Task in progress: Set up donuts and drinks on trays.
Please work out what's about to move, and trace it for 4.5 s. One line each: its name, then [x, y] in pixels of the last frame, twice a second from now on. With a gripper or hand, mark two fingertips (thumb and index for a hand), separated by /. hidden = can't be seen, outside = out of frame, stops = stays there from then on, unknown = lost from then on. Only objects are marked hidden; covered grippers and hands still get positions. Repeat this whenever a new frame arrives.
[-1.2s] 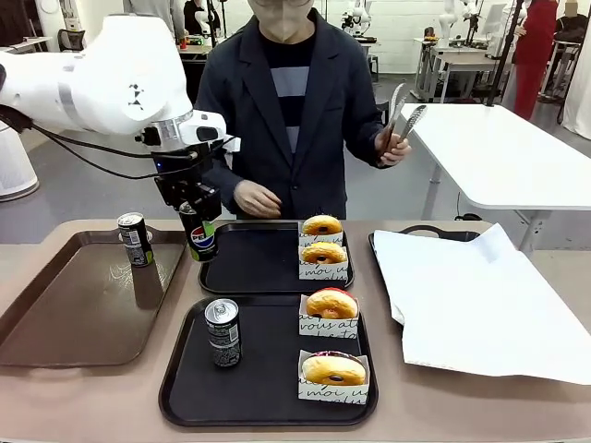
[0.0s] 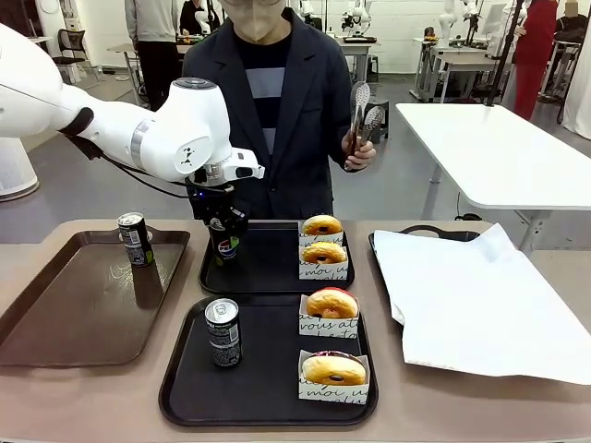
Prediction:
metal tongs: [362, 124] [370, 130] [377, 138] [372, 139] [368, 141] stops
hand on the right: [348, 144]/[361, 149] [356, 150]/[369, 156] [363, 156]/[374, 165] [359, 156]/[369, 167] [356, 157]/[364, 168] stops
robot's left gripper: [234, 245]/[216, 236] [238, 247]/[216, 235] [244, 243]/[215, 228] [236, 233]/[206, 216] [217, 234]/[184, 216] [195, 251]/[159, 234] [186, 248]/[149, 233] [96, 212]/[53, 220] [53, 198]/[30, 228] [30, 220]/[34, 245]

